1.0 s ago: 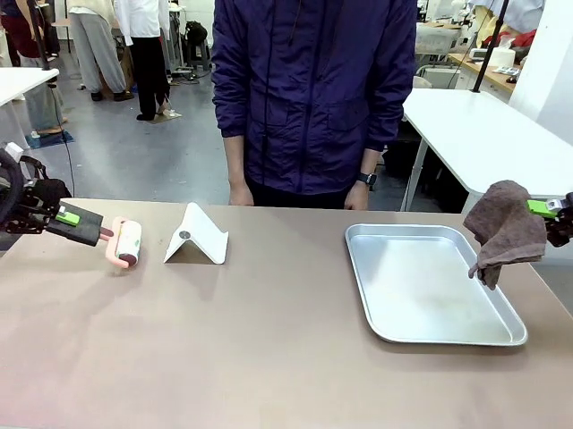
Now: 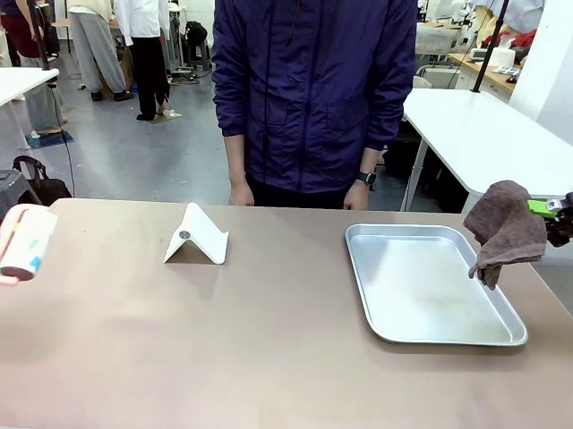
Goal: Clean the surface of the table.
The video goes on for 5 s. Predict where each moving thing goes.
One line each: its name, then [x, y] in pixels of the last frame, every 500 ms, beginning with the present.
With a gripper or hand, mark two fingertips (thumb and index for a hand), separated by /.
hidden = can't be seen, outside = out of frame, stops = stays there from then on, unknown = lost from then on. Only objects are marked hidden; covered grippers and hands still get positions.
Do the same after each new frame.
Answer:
pink lint roller with black handle: [13, 241] [11, 243] [10, 245] [9, 247] [28, 230] [93, 193] [159, 184] [202, 198] [208, 203] [207, 203] [203, 212]
brown cloth: [506, 230] [506, 230] [506, 230] [506, 230] [476, 217] [394, 206] [332, 224] [305, 250] [307, 251] [306, 252] [302, 258]
hand on the right: [346, 212]/[352, 223] [345, 211]/[351, 222] [344, 211]/[350, 222] [342, 211]/[349, 222] [343, 211]/[349, 222] [343, 210]/[349, 221] [343, 210]/[349, 220] [342, 209]/[348, 220] [340, 208]/[346, 219] [338, 207]/[344, 218] [335, 207]/[342, 217]
robot's left gripper: outside outside outside outside outside [59, 157]/[58, 165] [159, 166]/[153, 172] [193, 181]/[186, 186] [197, 182]/[190, 187] [197, 183]/[189, 188] [193, 193]/[185, 197]
robot's right gripper: [522, 211]/[525, 208] [523, 210]/[525, 208] [523, 211]/[525, 208] [523, 210]/[525, 208] [501, 201]/[504, 198] [394, 180]/[395, 177] [312, 210]/[311, 208] [308, 231]/[307, 229] [310, 232]/[309, 230] [309, 233]/[308, 231] [307, 245]/[306, 243]

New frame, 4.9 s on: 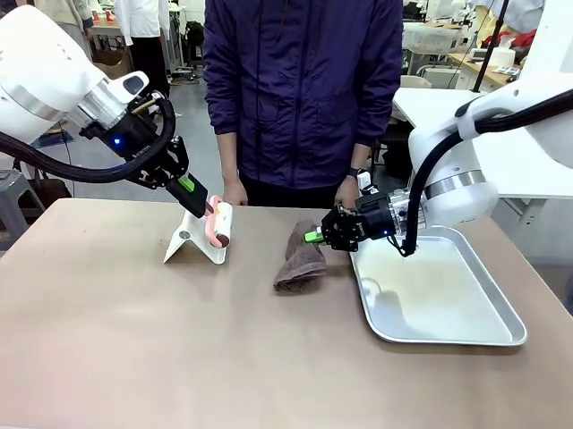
pink lint roller with black handle: [203, 211] [203, 216] [203, 221] [204, 224] stops
hand on the right: [336, 206]/[342, 217] [334, 207]/[340, 218] [333, 208]/[340, 219] [333, 209]/[339, 220] [334, 210]/[340, 220] [336, 211]/[343, 222] [340, 213]/[346, 223] [345, 214]/[351, 224] [348, 214]/[355, 225] stops
robot's left gripper: [193, 191]/[186, 196] [196, 197]/[188, 201] [195, 201]/[187, 205] [197, 206]/[189, 209] [206, 196]/[174, 211] [201, 189]/[170, 205] [189, 173]/[156, 193] [168, 163]/[140, 189] [92, 159]/[87, 193] [56, 162]/[70, 202] [53, 148]/[71, 190]
robot's right gripper: [307, 243]/[306, 241] [308, 247]/[307, 245] [308, 248]/[307, 246] [306, 250]/[305, 248] [314, 259]/[303, 237] [314, 259]/[303, 238] [317, 263]/[302, 237] [327, 247]/[300, 230] [360, 239]/[333, 215] [410, 227]/[415, 187] [445, 235]/[462, 198]

